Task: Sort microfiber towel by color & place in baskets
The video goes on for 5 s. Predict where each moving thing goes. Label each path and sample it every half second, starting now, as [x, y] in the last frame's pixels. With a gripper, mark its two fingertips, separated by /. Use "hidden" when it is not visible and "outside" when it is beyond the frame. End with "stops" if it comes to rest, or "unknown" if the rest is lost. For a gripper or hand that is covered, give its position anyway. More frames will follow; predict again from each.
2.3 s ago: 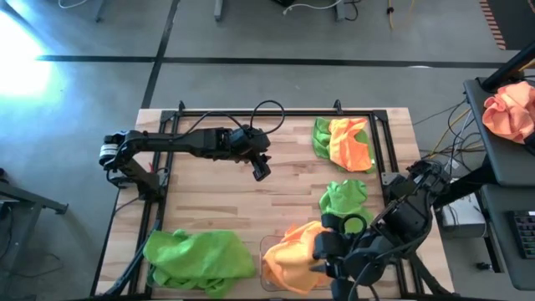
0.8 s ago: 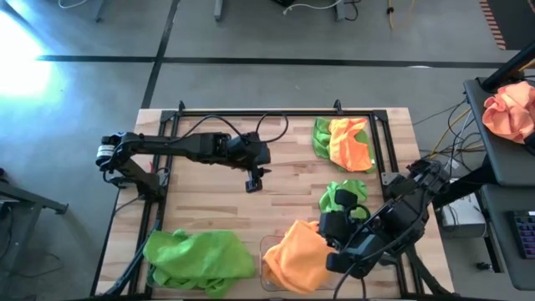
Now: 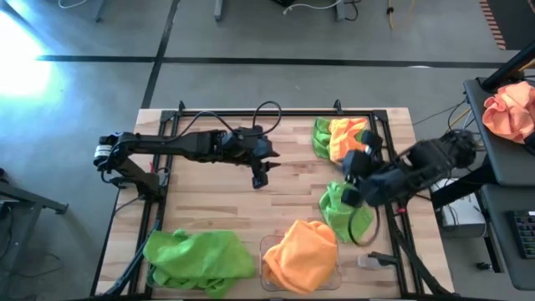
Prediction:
robot's left gripper: [279, 157]/[280, 164] [281, 154]/[282, 161] [283, 152]/[285, 159] [285, 149]/[287, 156] [286, 148]/[287, 155] [281, 144]/[282, 151] [279, 138]/[280, 145] [276, 140]/[278, 147] stops
robot's right gripper: [335, 168]/[336, 164] [353, 161]/[355, 158] [352, 173]/[354, 170] [359, 163]/[361, 160] [356, 164]/[357, 162] [355, 159]/[357, 156] [355, 150]/[358, 148] [349, 142]/[352, 141] [340, 143]/[346, 139] [340, 144]/[346, 139] [341, 135]/[348, 131]

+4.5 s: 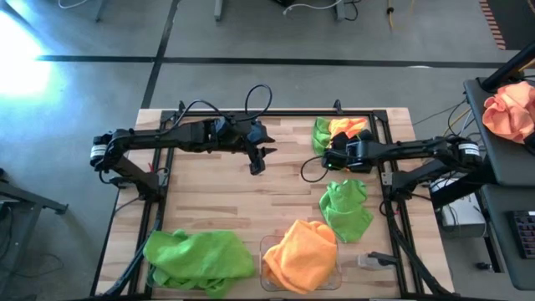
robot's right gripper: [340, 144]/[346, 139] [341, 135]/[348, 131] [338, 152]/[345, 148] [332, 154]/[339, 151] [332, 156]/[339, 153] [330, 160]/[338, 157] [327, 157]/[334, 154] [330, 159]/[338, 156] [328, 161]/[334, 159] [331, 160]/[331, 160] [325, 159]/[325, 159]

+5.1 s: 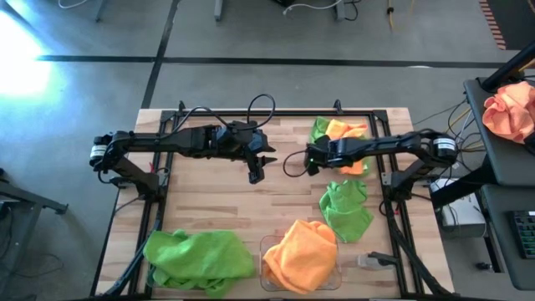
orange microfiber towel: [345, 145] [338, 149] [326, 152] [316, 180] [307, 224] [298, 268] [296, 270] [294, 271] [290, 265] stops
robot's left gripper: [275, 152]/[276, 159] [269, 159]/[270, 166] [252, 156]/[254, 163] [247, 157]/[249, 164] [246, 157]/[247, 164] [244, 158]/[245, 165] [244, 158]/[245, 165] [244, 160]/[246, 166] [244, 160]/[245, 167] [248, 160]/[250, 167] [260, 159]/[261, 167]
robot's right gripper: [323, 157]/[323, 157] [327, 136]/[327, 136] [326, 129]/[326, 129] [316, 159]/[316, 159] [305, 214]/[305, 214] [312, 252]/[312, 252] [310, 271]/[310, 271] [306, 266]/[308, 262] [315, 242]/[318, 236] [308, 217]/[310, 212] [311, 188]/[313, 184]

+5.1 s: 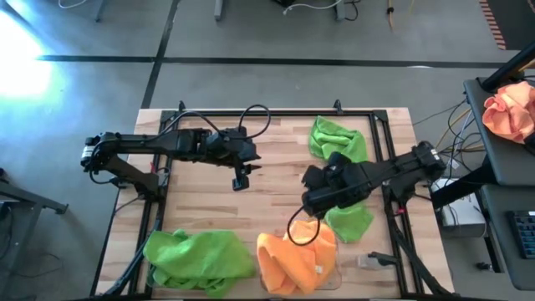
green microfiber towel: [346, 210] [346, 210] [346, 210] [346, 210] [346, 210] [344, 208] [341, 204] [335, 200] [327, 196] [319, 191] [302, 172]
robot's right gripper: [315, 185]/[318, 180] [344, 186]/[347, 182] [352, 194]/[354, 191] [352, 199]/[355, 192] [346, 202]/[350, 196] [341, 203]/[345, 197] [338, 193]/[342, 187] [340, 194]/[344, 189] [341, 193]/[341, 193] [322, 183]/[322, 183] [309, 164]/[309, 164]

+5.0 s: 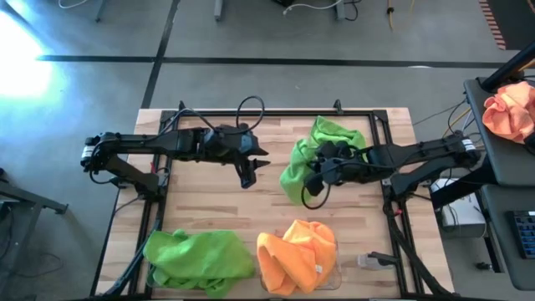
green microfiber towel: [302, 172] [280, 172] [282, 164] [283, 164] [281, 163] [280, 163] [280, 163] [279, 162] [272, 168] [263, 176] [234, 205]
robot's left gripper: [267, 156]/[269, 163] [271, 154]/[272, 161] [272, 166]/[272, 174] [273, 161]/[274, 169] [273, 150]/[274, 157] [272, 148]/[274, 155] [273, 151]/[274, 154] [273, 152]/[273, 152] [268, 155]/[268, 155] [258, 163]/[258, 163] [228, 184]/[228, 184]
robot's right gripper: [309, 164]/[309, 164] [286, 165]/[286, 165] [275, 159]/[275, 159] [278, 161]/[278, 161] [278, 161]/[278, 161] [278, 161]/[278, 161] [278, 161]/[278, 161] [277, 161]/[278, 160] [276, 162]/[281, 153] [281, 159]/[286, 150] [284, 153]/[288, 145]

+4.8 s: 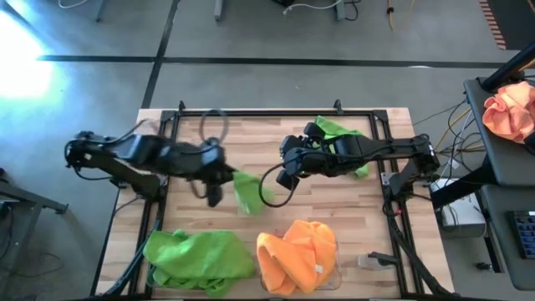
green microfiber towel: [251, 191] [211, 225] [188, 248] [188, 256] [186, 257] [187, 257] [189, 255] [191, 250] stops
robot's left gripper: [243, 174]/[243, 174] [201, 198]/[201, 198] [181, 240]/[181, 240] [194, 246]/[194, 246] [184, 238]/[184, 238] [182, 240]/[184, 243] [185, 242]/[187, 253] [211, 224]/[213, 238] [223, 188]/[228, 198] [216, 171]/[222, 180] [207, 149]/[213, 157]
robot's right gripper: [283, 155]/[288, 147] [287, 152]/[291, 145] [302, 153]/[306, 146] [307, 163]/[311, 156] [307, 163]/[311, 156] [306, 163]/[311, 156] [307, 163]/[311, 156] [309, 163]/[312, 156] [312, 174]/[313, 169] [317, 157]/[318, 153] [315, 147]/[317, 144]

